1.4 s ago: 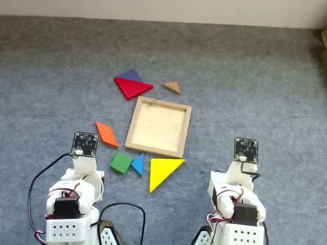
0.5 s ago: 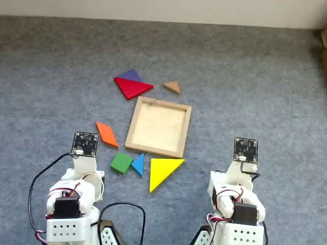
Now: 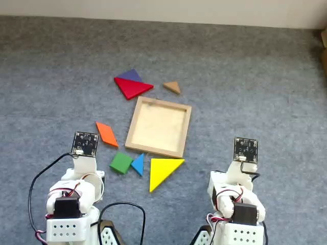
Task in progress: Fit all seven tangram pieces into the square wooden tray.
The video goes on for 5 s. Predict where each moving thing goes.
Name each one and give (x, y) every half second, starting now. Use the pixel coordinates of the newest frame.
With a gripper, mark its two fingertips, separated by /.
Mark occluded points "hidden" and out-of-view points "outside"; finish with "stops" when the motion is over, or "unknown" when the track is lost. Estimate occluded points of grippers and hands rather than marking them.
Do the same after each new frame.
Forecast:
large yellow triangle: (162, 170) (162, 170) (162, 170) (162, 170) (162, 170) (162, 170) (162, 171) (164, 173) (165, 174) (171, 178) (180, 183)
right gripper: (226, 190)/(231, 191) (227, 186)/(232, 187) (228, 183)/(233, 184) (220, 176)/(226, 177) (196, 166)/(206, 168) (168, 164)/(184, 168) (152, 163)/(170, 169) (151, 164)/(171, 170) (151, 164)/(172, 172) (153, 168)/(173, 173) (161, 176)/(176, 176)

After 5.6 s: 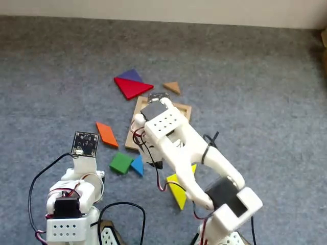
large yellow triangle: (181, 184) (181, 184) (182, 185) (183, 186) (186, 181) (188, 178) (187, 178) (184, 177) stops
right gripper: (160, 168)/(175, 168) (168, 178)/(186, 179) (171, 182)/(191, 184) (171, 183)/(191, 184) (175, 179)/(193, 179) (179, 177)/(196, 176) (175, 176)/(194, 176) (170, 171)/(191, 173) (169, 173)/(190, 175) (169, 175)/(190, 177) (170, 176)/(191, 177)

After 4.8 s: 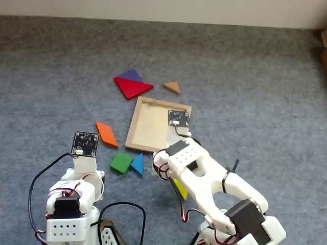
large yellow triangle: (183, 177) (184, 177) (186, 175) (186, 170) (177, 152) (172, 133) (175, 130) (175, 130) (168, 131) (164, 131) (163, 130)
right gripper: (169, 176)/(191, 178) (171, 176)/(192, 177) (173, 175)/(194, 176) (173, 171)/(193, 171) (164, 153)/(184, 152) (160, 132)/(179, 132) (164, 127)/(182, 127) (164, 127)/(182, 127) (161, 127)/(182, 127) (156, 125)/(181, 125) (151, 124)/(174, 124)

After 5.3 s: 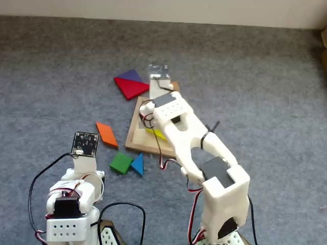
large yellow triangle: (161, 128) (164, 129) (161, 130) (165, 131) (176, 131) stops
right gripper: (148, 128)/(169, 126) (161, 126)/(183, 126) (154, 124)/(176, 125) (153, 119)/(175, 119) (171, 116)/(193, 116) (181, 133)/(205, 131) (194, 164)/(219, 163) (205, 187)/(226, 188) (208, 193)/(224, 193) stops

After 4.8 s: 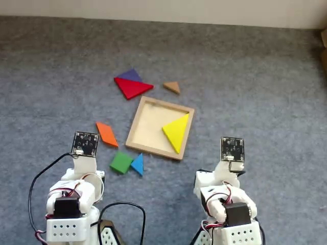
large red triangle: (131, 87) (131, 87) (131, 87) (131, 87) (131, 87) (131, 87) (125, 94) (116, 105) (115, 105) (115, 106) (114, 113)
purple triangle: (131, 77) (131, 77) (131, 77) (131, 77) (131, 77) hidden hidden (116, 94) stops
left gripper: (89, 187)/(84, 186) (89, 187)/(84, 186) (78, 168)/(72, 167) (84, 129)/(80, 127) (107, 93)/(102, 91) (123, 82)/(118, 80) (127, 87)/(117, 83) (120, 96)/(102, 87) (115, 109)/(96, 93) (117, 101)/(98, 90) (108, 105)/(92, 95)

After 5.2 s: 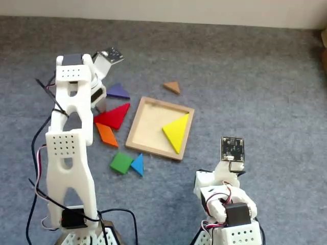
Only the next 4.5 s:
large red triangle: (113, 117) (113, 118) (112, 119) (110, 121) (107, 123) (106, 124) (105, 126) (101, 129) (95, 133) (87, 135)
orange parallelogram: (107, 134) (107, 135) (107, 136) (107, 138) (106, 140) (105, 141) (104, 144) (101, 148) (97, 153) (93, 158)
left gripper: (103, 112)/(87, 101) (114, 120)/(97, 105) (126, 128)/(108, 110) (124, 126)/(105, 110) (121, 123)/(103, 110) (114, 124)/(96, 109) (112, 137)/(100, 120) (109, 139)/(96, 122) (103, 144)/(88, 127) (96, 150)/(80, 131)

